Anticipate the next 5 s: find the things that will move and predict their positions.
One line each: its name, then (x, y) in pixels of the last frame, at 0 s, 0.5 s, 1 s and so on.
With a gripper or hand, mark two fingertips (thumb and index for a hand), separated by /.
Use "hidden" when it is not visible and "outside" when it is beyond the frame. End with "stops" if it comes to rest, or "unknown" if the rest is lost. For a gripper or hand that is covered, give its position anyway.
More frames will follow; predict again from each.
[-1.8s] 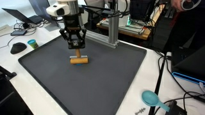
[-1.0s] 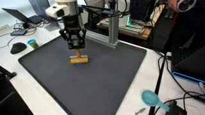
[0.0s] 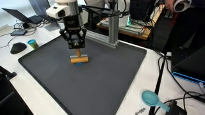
wooden roller with black grip block: (78, 53) (78, 53) (78, 53) (78, 53) (78, 53) (78, 52) (78, 52) (78, 52) (78, 52) (78, 50) (78, 45)
operator's hand: (176, 4)/(173, 12) (175, 4)/(172, 12) (173, 4)/(170, 11) (173, 4)/(169, 11) (171, 4)/(169, 10) (171, 3)/(168, 10) (171, 3)/(168, 10) (171, 3)/(168, 9) (170, 2)/(168, 9) (171, 2)/(168, 8) (172, 1)/(170, 7)
gripper: (73, 46)/(81, 45) (73, 46)/(81, 45) (73, 45)/(81, 45) (73, 45)/(80, 45) (73, 45)/(80, 44) (73, 45)/(80, 44) (73, 45)/(80, 44) (73, 45)/(80, 44) (73, 44)/(80, 43) (73, 44)/(80, 43) (73, 40)/(79, 39)

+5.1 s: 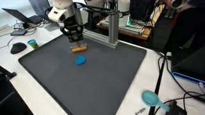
wooden roller with black grip block: (78, 44) (78, 40) (77, 37) (77, 36) (80, 43) (81, 46) (80, 47) (79, 48) (79, 50) (79, 51) (79, 52)
gripper: (73, 39)/(79, 38) (72, 35)/(77, 34) (71, 30)/(76, 30) (70, 26)/(75, 27) (75, 32)/(78, 35) (77, 36)/(78, 39) (77, 36)/(77, 40) (77, 36)/(74, 40) (77, 39)/(73, 43) (77, 42)/(73, 47) (77, 43)/(73, 47)

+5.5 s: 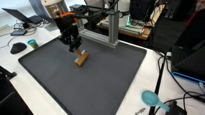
wooden roller with black grip block: (79, 53) (78, 52) (76, 52) (75, 51) (73, 51) (73, 51) (76, 52) (81, 53) (81, 52) (80, 50) (79, 48)
gripper: (77, 44)/(73, 48) (76, 43)/(72, 48) (75, 43)/(70, 47) (73, 42)/(68, 46) (71, 42)/(67, 46) (72, 43)/(69, 47) (73, 43)/(70, 47) (81, 45)/(80, 49) (80, 44)/(78, 48) (77, 37)/(74, 40) (76, 34)/(72, 37)

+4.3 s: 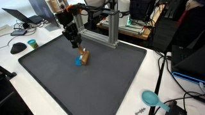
wooden roller with black grip block: (81, 51) (80, 49) (79, 47) (79, 47) (79, 50) (79, 52) (79, 53) (78, 53) (77, 52) (73, 50) (70, 48)
gripper: (78, 41)/(76, 44) (75, 34)/(72, 37) (78, 35)/(73, 38) (78, 37)/(74, 41) (79, 41)/(75, 45) (78, 44)/(73, 48) (78, 44)/(73, 48) (77, 44)/(72, 48) (76, 44)/(71, 47) (73, 42)/(67, 45) (69, 42)/(64, 45)

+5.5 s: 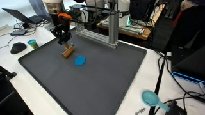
wooden roller with black grip block: (67, 46) (72, 37) (79, 29) (90, 28) (94, 22) (100, 21) (101, 20) (101, 20) (101, 20) (101, 18) (102, 17)
gripper: (66, 37)/(62, 40) (67, 24)/(65, 27) (77, 17)/(79, 19) (85, 19)/(90, 21) (88, 12)/(93, 13) (95, 11)/(100, 12) (97, 10)/(101, 11) (96, 10)/(100, 12) (97, 10)/(101, 11) (97, 9)/(103, 10) (98, 8)/(104, 9)

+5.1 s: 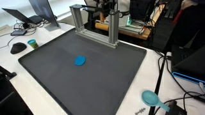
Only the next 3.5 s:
gripper: (99, 8)/(104, 9) (99, 8)/(104, 8) (97, 7)/(107, 8) (97, 6)/(107, 7) (96, 4)/(106, 5) outside outside (74, 7)/(85, 10)

